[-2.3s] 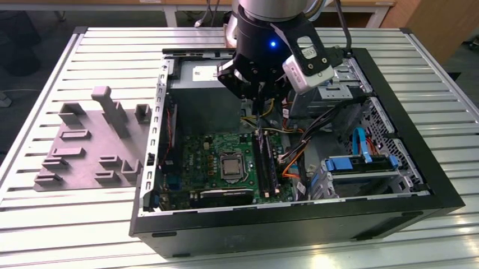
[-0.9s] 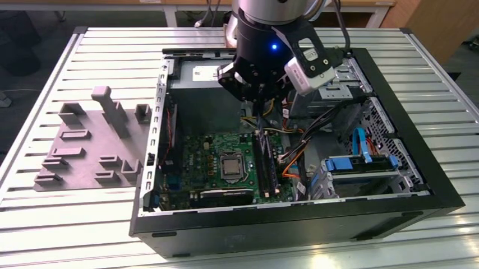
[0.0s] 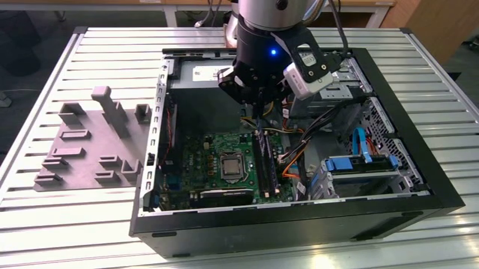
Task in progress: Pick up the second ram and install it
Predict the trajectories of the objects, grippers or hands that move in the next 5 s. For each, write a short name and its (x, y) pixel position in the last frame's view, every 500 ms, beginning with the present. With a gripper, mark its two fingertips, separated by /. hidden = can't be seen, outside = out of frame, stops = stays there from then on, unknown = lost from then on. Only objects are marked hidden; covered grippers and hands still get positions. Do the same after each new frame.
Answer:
dark RAM stick: (259, 126) (259, 126) (259, 127) (260, 131) (264, 136) (265, 140) stops
gripper: (258, 120)/(256, 120) (258, 120)/(255, 120) (258, 120)/(255, 121) (259, 125)/(257, 125) (263, 128)/(261, 128) stops

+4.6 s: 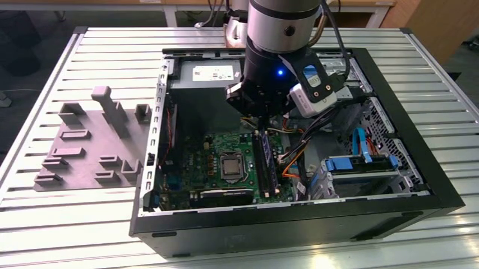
dark RAM stick: (265, 141) (265, 143) (264, 145) (264, 146) (263, 148) (263, 149) stops
gripper: (263, 131)/(261, 131) (263, 131)/(260, 131) (262, 135)/(260, 135) (262, 138)/(260, 138) (262, 141)/(260, 141) (262, 144)/(260, 144) (261, 145)/(259, 145) stops

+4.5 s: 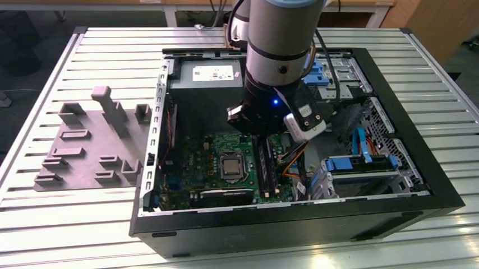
gripper: (261, 146)/(259, 147) (262, 149)/(259, 149) (261, 150)/(259, 150) (261, 152)/(259, 152) (261, 154)/(259, 154) stops

